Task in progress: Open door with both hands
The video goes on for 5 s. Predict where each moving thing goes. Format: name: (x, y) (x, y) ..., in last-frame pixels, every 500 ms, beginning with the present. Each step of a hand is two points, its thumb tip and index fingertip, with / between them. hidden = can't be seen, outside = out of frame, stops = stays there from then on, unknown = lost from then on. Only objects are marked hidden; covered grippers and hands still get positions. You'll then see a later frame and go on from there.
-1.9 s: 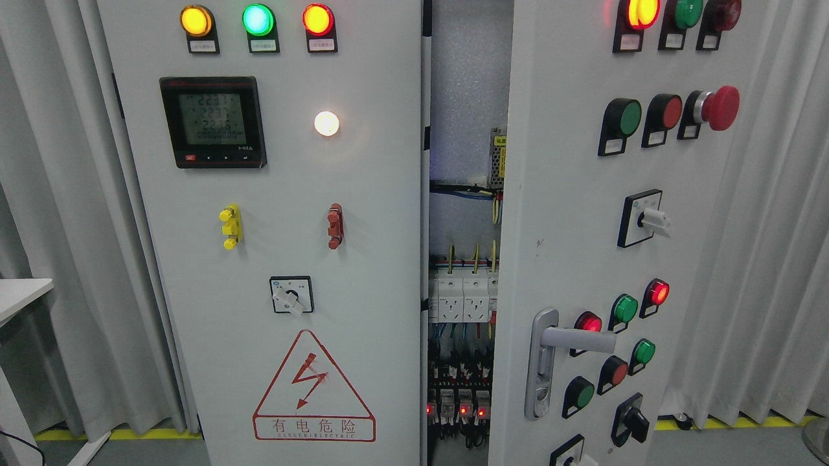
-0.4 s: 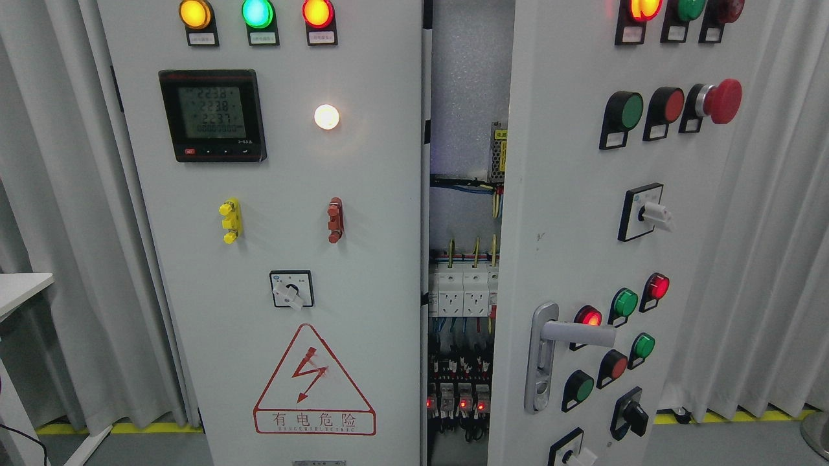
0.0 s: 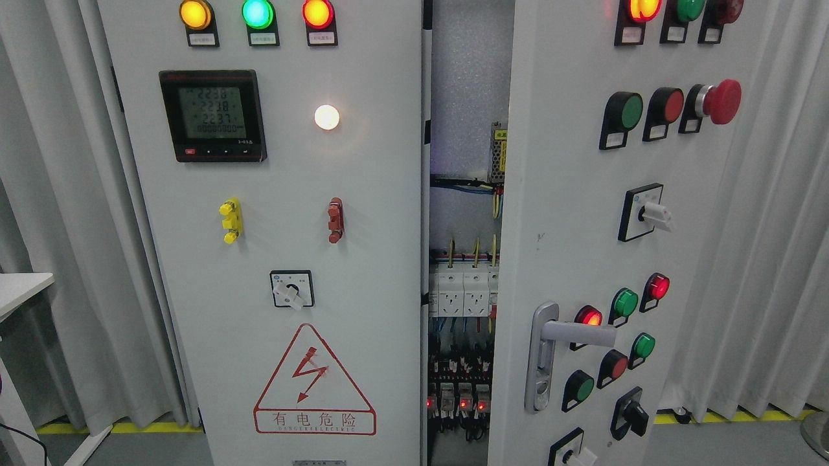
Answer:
left robot hand: outside outside outside outside (217, 277)/(330, 287) (225, 168)/(352, 179) (304, 134)/(422, 150) (380, 146)/(480, 172) (428, 138)/(519, 172) (465, 133)/(546, 171) (503, 128)/(577, 169)

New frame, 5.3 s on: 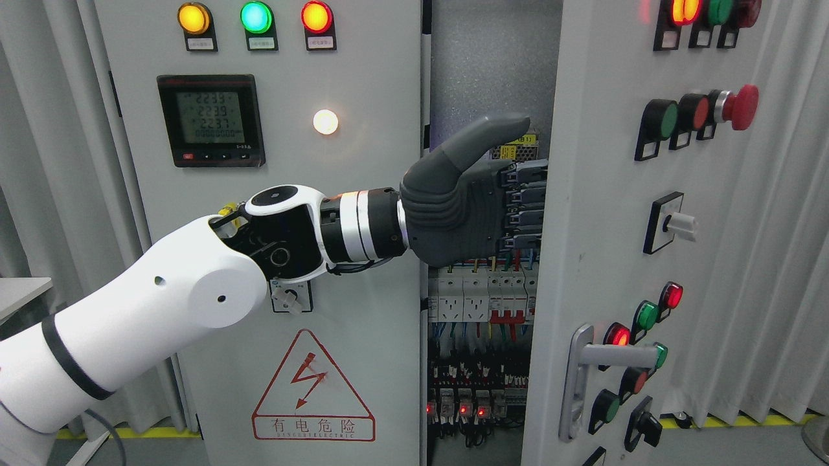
grey cabinet door with handle and push buttons: (627, 223) (698, 240) (751, 253) (758, 256) stops
left robot hand: (527, 123)/(604, 164) (650, 102)/(735, 156) (755, 97)/(828, 160) (821, 130)/(828, 191) (828, 164)/(828, 219) (828, 197)/(828, 247) (823, 208)/(828, 255) (814, 199)/(828, 244) (665, 262)/(719, 293) (588, 303)/(649, 325) outside

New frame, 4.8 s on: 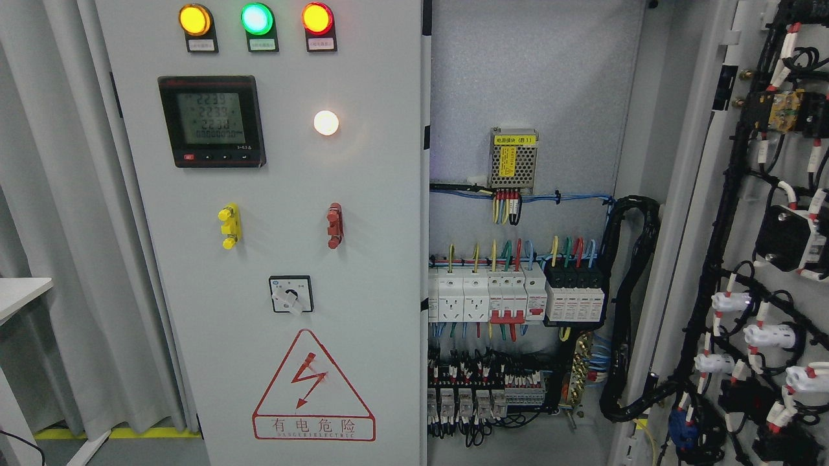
right robot hand: outside outside outside outside outside outside (539, 387)/(500, 343) (527, 337)/(490, 299) (517, 272)/(478, 243) (501, 243)/(461, 222) (487, 226)/(445, 210)

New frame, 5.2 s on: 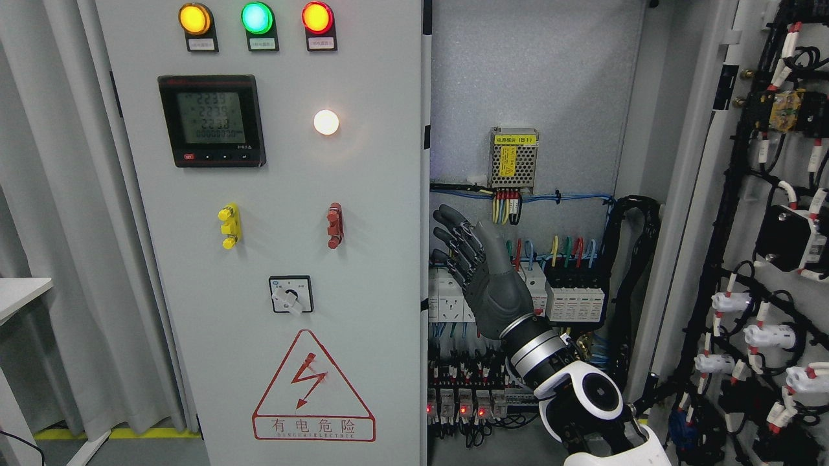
grey cabinet door with meter and warning sign: (288, 220) (288, 220) (288, 220) (288, 220) (288, 220) (288, 220) (287, 220) (284, 221) (270, 222) (236, 223) (179, 225)
right robot hand: (483, 221)/(440, 207) (473, 217)/(426, 205) (469, 220)/(422, 210) (473, 219)/(423, 208) (476, 216)/(423, 207) (470, 211)/(418, 206) (466, 213)/(414, 210) (467, 217)/(414, 213) (469, 227)/(413, 218) (469, 242)/(408, 225) (420, 285)/(346, 269)

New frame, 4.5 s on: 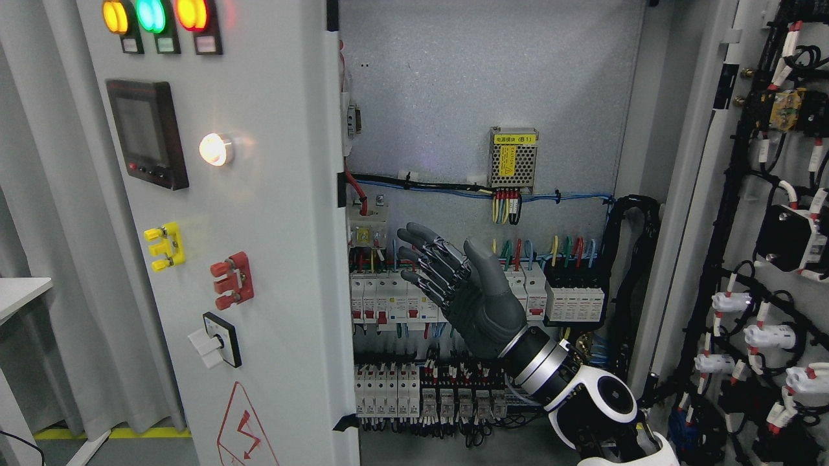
grey cabinet door with meter and warning sign: (236, 223) (178, 225) (120, 227) (97, 228) (97, 228) (95, 230) (88, 232) (80, 238) (75, 245) (73, 251) (71, 253)
right robot hand: (469, 242)/(408, 225) (419, 285)/(346, 270) (370, 328)/(283, 315) (325, 367)/(228, 358) (293, 386)/(182, 385) (261, 397)/(142, 403) (234, 403)/(120, 414) (208, 406)/(94, 428) (185, 409)/(73, 437) (163, 413)/(57, 443) (139, 415)/(39, 451)

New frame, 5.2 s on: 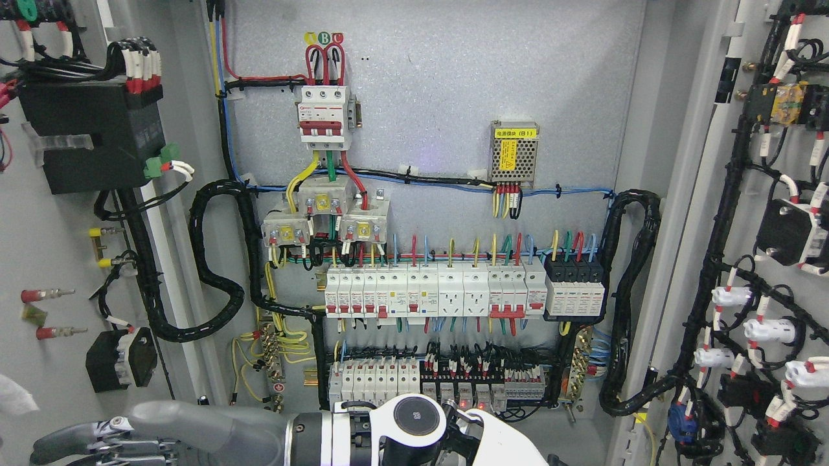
right robot hand: (128, 413)/(31, 450) (117, 419)/(23, 458) (114, 423)/(26, 460) (189, 417)/(96, 441) (264, 411)/(166, 423) (339, 405)/(236, 404) (421, 448)/(363, 426) outside outside outside outside

